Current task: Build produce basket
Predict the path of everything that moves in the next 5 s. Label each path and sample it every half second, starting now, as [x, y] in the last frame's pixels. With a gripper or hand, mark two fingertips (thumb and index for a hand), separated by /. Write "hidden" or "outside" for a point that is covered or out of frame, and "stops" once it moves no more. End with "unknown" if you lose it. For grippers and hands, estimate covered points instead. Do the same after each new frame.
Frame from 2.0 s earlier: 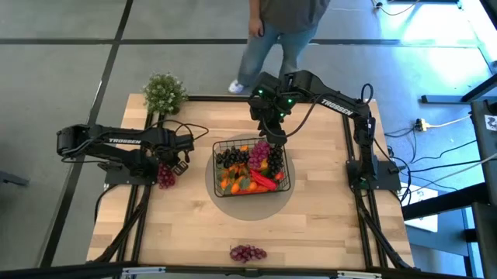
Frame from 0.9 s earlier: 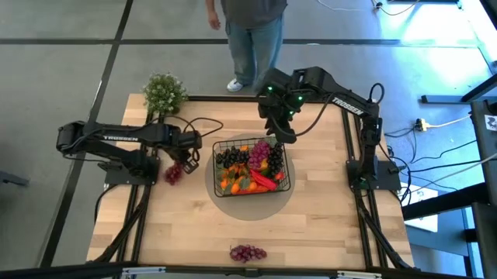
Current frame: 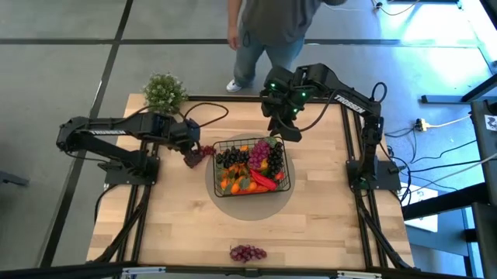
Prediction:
red grape bunch: [200, 155] [199, 156] [199, 157] [199, 157] [200, 155] [197, 150] [193, 142] [189, 133] [208, 144] [222, 159] [227, 168]
human hand on the left: [238, 47]/[235, 50] [241, 43]/[237, 47] [244, 41]/[240, 44] [249, 38]/[246, 42] [252, 38]/[248, 42] [254, 31]/[250, 34] [257, 16]/[253, 20] [260, 6]/[257, 10] [280, 18]/[274, 22] [285, 25]/[278, 28] [276, 18]/[271, 21]
robot's left gripper: [193, 145]/[193, 145] [193, 145]/[196, 147] [195, 148]/[198, 151] [189, 154]/[191, 157] [192, 152]/[195, 155] [196, 151]/[198, 154] [187, 147]/[187, 147] [184, 127]/[184, 127] [202, 132]/[202, 132] [220, 153]/[220, 153] [227, 164]/[227, 164]
robot's right gripper: [271, 136]/[269, 131] [271, 136]/[269, 131] [271, 136]/[269, 132] [271, 136]/[269, 132] [271, 136]/[269, 132] [271, 136]/[269, 132] [273, 135]/[271, 130] [275, 132]/[274, 128] [276, 128]/[275, 123] [276, 124]/[276, 119] [276, 124]/[275, 119]

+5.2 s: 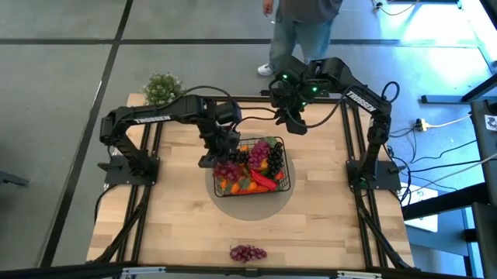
human hand on the left: [272, 13]/[267, 16] [258, 3]/[255, 5] [262, 8]/[258, 11] [280, 19]/[276, 22] [293, 23]/[287, 26] [292, 26]/[287, 29] [278, 24]/[274, 28] [271, 23]/[268, 26] [288, 25]/[284, 29] [308, 24]/[303, 26] [319, 27]/[313, 30]
robot's left gripper: [226, 164]/[226, 164] [228, 156]/[228, 157] [229, 153]/[228, 156] [227, 147]/[226, 151] [217, 129]/[217, 133] [202, 126]/[202, 131] [197, 128]/[197, 133] [198, 128]/[197, 133] [198, 134]/[196, 138] stops
robot's right gripper: [276, 124]/[275, 119] [276, 124]/[275, 119] [276, 124]/[275, 119] [277, 124]/[276, 119] [288, 137]/[286, 131] [280, 191]/[279, 186] [265, 235]/[264, 230] [257, 247]/[256, 242] [252, 255]/[251, 250] stops

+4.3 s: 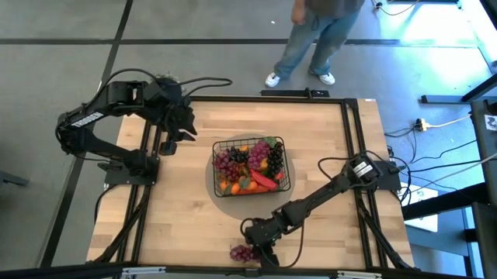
red grape bunch: [248, 253] [247, 253] [247, 253] [246, 252] [245, 250] [245, 236] [244, 225] hidden hidden hidden hidden
human hand on the left: [304, 22]/[299, 25] [315, 26]/[309, 29] [325, 29]/[319, 33] outside outside outside outside [363, 7]/[358, 11] [372, 28]/[365, 32] [352, 37]/[346, 40] [358, 58]/[353, 62]
robot's right gripper: [253, 258]/[252, 253] [251, 259]/[251, 254] [251, 257]/[251, 252] [251, 254]/[252, 250] [251, 251]/[251, 251] [248, 244]/[248, 244] [245, 221]/[245, 221] [251, 179]/[251, 179] [255, 174]/[255, 174] [255, 175]/[255, 174] [258, 182]/[259, 176]

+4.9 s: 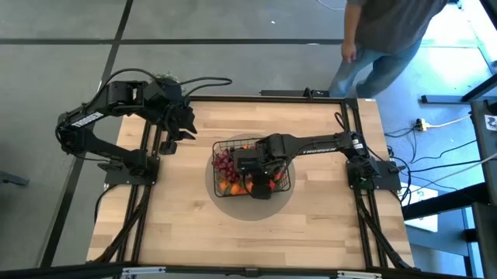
human hand on the left: [355, 59]/[349, 63] [372, 56]/[365, 59] [388, 53]/[382, 56] [397, 60]/[390, 64] outside outside outside outside outside [477, 48]/[473, 51] [454, 42]/[449, 44]
robot's left gripper: [197, 134]/[196, 138] [194, 132]/[193, 136] [186, 126]/[186, 126] [170, 125]/[170, 125] [163, 128]/[163, 128] [151, 130]/[151, 130] [150, 131]/[150, 131] [174, 134]/[174, 134] [192, 142]/[192, 142] [198, 149]/[198, 149] [198, 150]/[198, 150]
robot's right gripper: [257, 182]/[258, 175] [265, 179]/[265, 173] [268, 146]/[268, 146] [303, 120]/[303, 120] [319, 131]/[319, 131] [341, 138]/[341, 138] [351, 140]/[351, 140] [331, 145]/[331, 145] [315, 155]/[315, 155] [313, 159]/[313, 159] [312, 159]/[312, 159]

